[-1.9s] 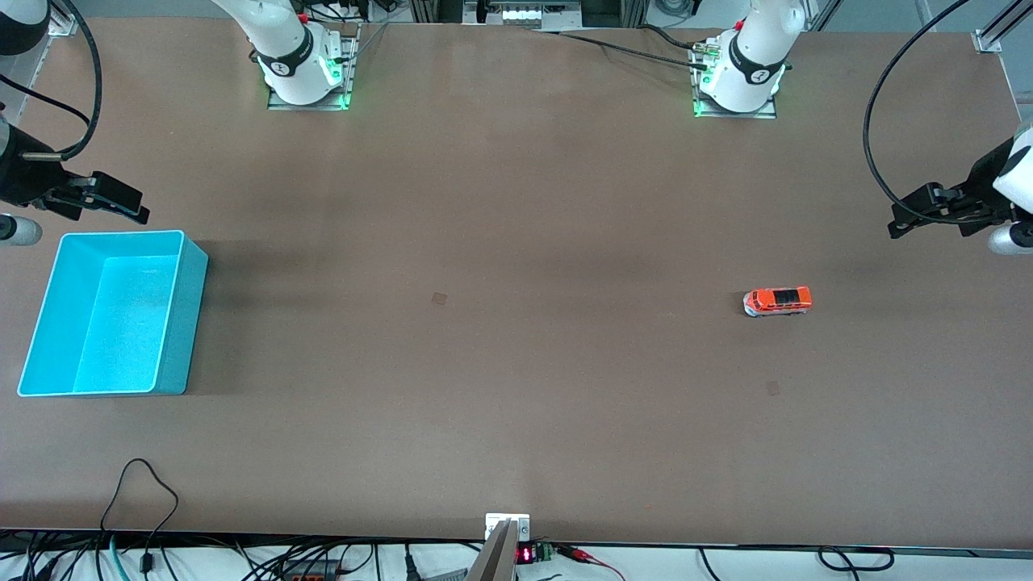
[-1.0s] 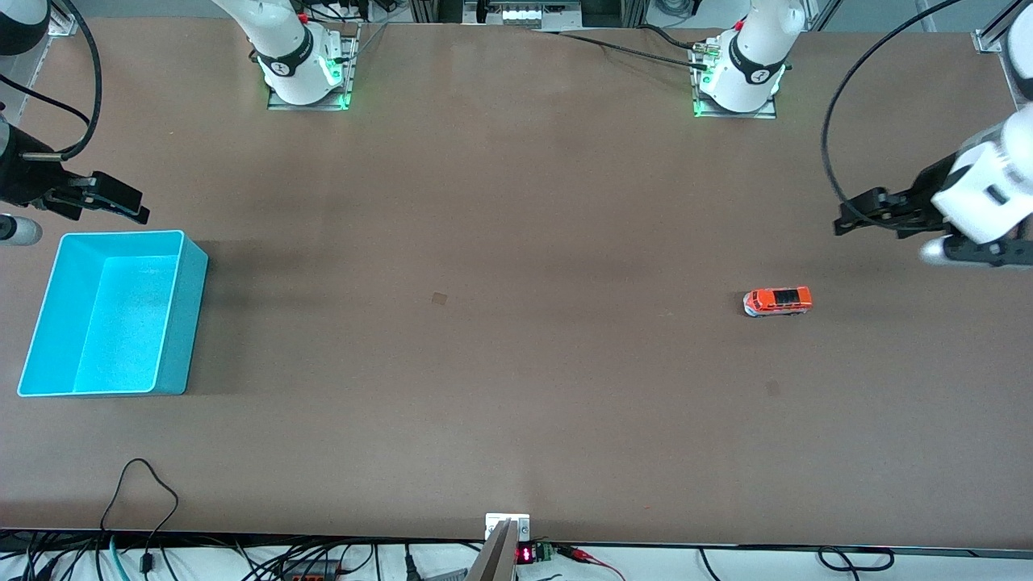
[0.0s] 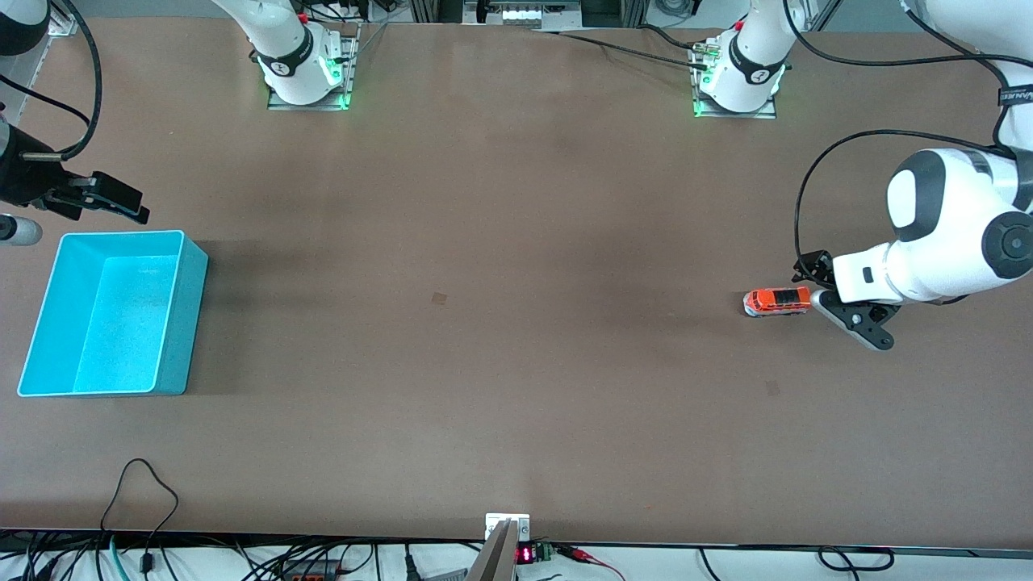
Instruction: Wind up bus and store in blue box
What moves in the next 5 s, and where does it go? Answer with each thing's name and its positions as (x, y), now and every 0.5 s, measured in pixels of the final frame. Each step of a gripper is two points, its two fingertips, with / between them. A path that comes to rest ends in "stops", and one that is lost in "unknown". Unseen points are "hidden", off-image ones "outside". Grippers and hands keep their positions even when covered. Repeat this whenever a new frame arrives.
orange toy bus: (776, 300) (776, 300) (776, 300) (776, 300) (776, 300) (776, 300) (776, 299) (776, 299) (789, 297) (815, 295) (830, 292)
robot's left gripper: (796, 278)/(835, 308) (785, 268)/(803, 309) (781, 269)/(788, 311) (777, 270)/(784, 310) (776, 274)/(784, 314) (775, 277)/(783, 315) (777, 289)/(781, 312) (776, 289)/(781, 311) (787, 288)/(791, 310) (817, 285)/(822, 307) (838, 284)/(842, 306)

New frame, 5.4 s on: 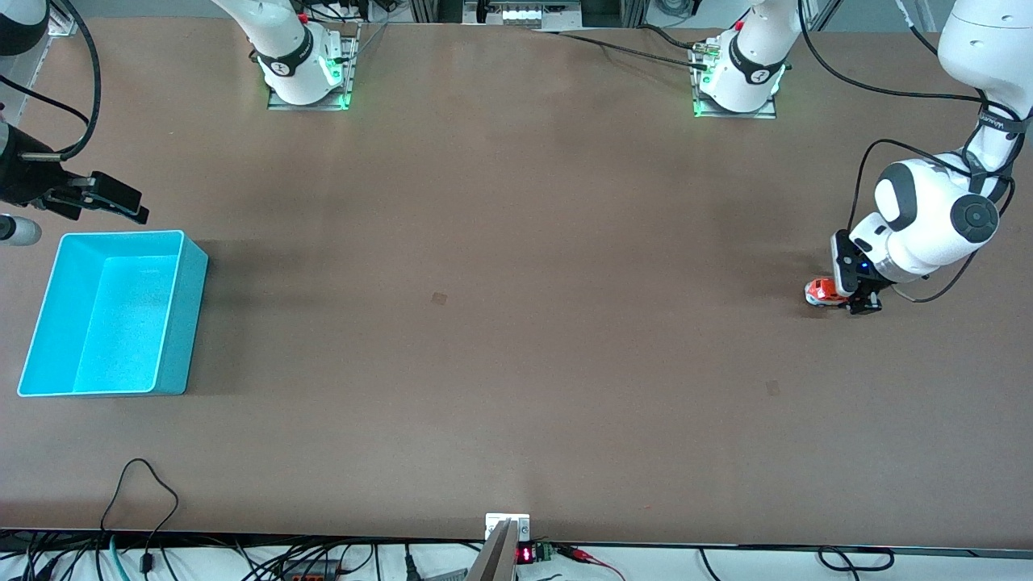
orange toy bus: (838, 290) (816, 292) (757, 289) (645, 286) (524, 284) (404, 281) (321, 279) (289, 279) stops
robot's left gripper: (837, 276)/(841, 305) (842, 265)/(843, 307) (834, 271)/(832, 314) (824, 285)/(828, 330) (810, 295)/(835, 339) (815, 314)/(861, 346) (831, 313)/(889, 326) (899, 293)/(954, 292) (897, 252)/(956, 249) (880, 254)/(938, 251) (874, 245)/(933, 242)
robot's right gripper: (81, 214)/(143, 218) (81, 214)/(143, 218) (81, 214)/(143, 217) (81, 214)/(143, 217) (81, 214)/(143, 217) (82, 214)/(143, 217) (84, 212)/(145, 215) (124, 213)/(184, 213) (152, 198)/(210, 192) (211, 209)/(257, 179) (245, 259)/(263, 215)

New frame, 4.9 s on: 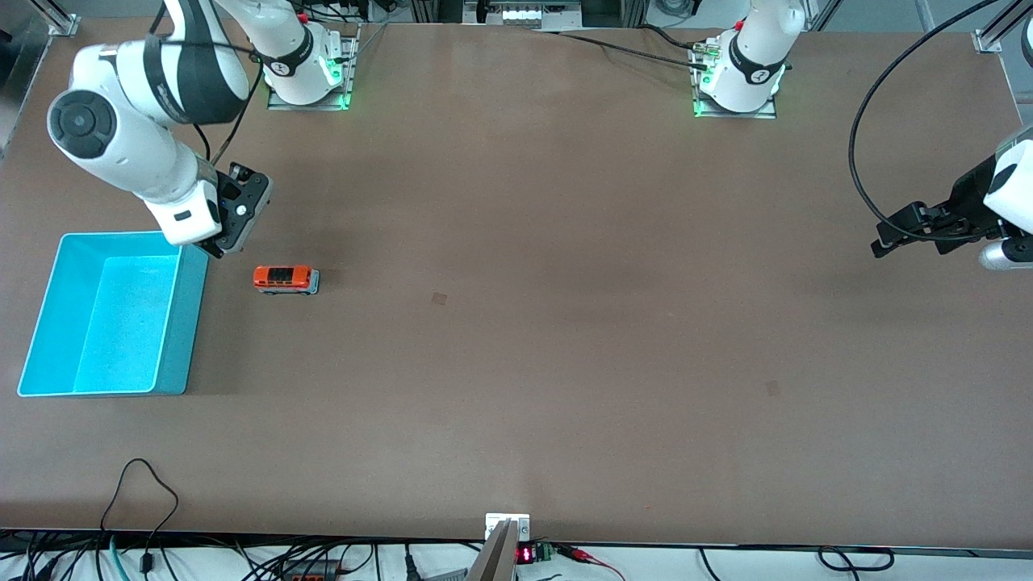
orange toy bus: (286, 279) (286, 279) (286, 279) (286, 279) (284, 279) (260, 282) (236, 284) (197, 284) (129, 278) stops
robot's left gripper: (877, 251)/(935, 248) (874, 234)/(933, 232) (875, 236)/(934, 233) (883, 231)/(942, 228) (887, 226)/(948, 225) stops
robot's right gripper: (237, 247)/(261, 204) (259, 273)/(267, 231) (269, 283)/(273, 242) (283, 292)/(287, 253) (286, 294)/(290, 255) (289, 288)/(291, 267) (266, 298)/(279, 278) (158, 282)/(185, 269) (103, 281)/(130, 275) (108, 292)/(133, 289) (115, 285)/(139, 284)

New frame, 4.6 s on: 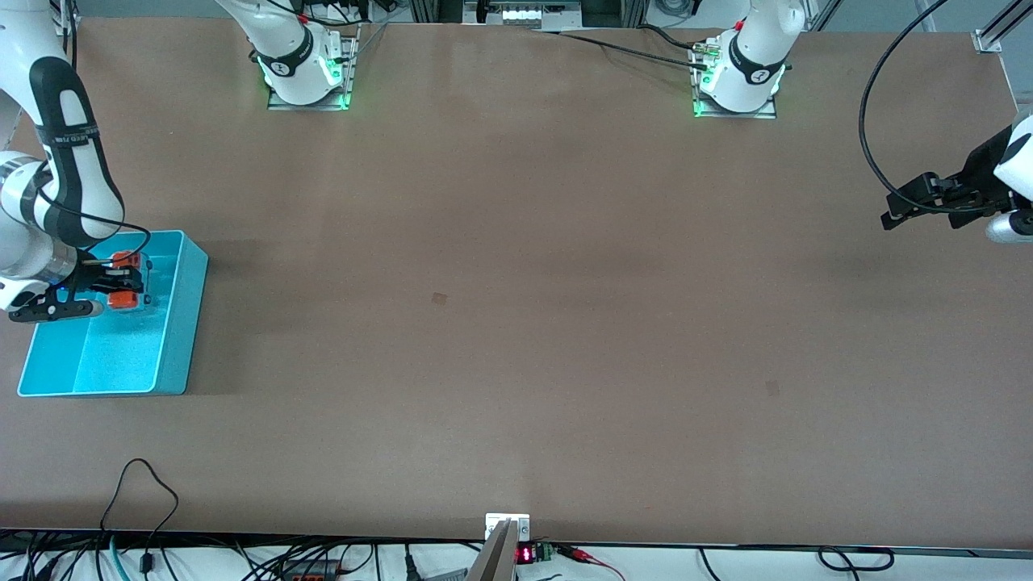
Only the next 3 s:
robot's right gripper: (115, 290)/(139, 288) (114, 285)/(140, 284) (77, 289)/(125, 285) (31, 253)/(93, 244) (59, 202)/(123, 192) (68, 193)/(132, 183) (81, 196)/(144, 189)

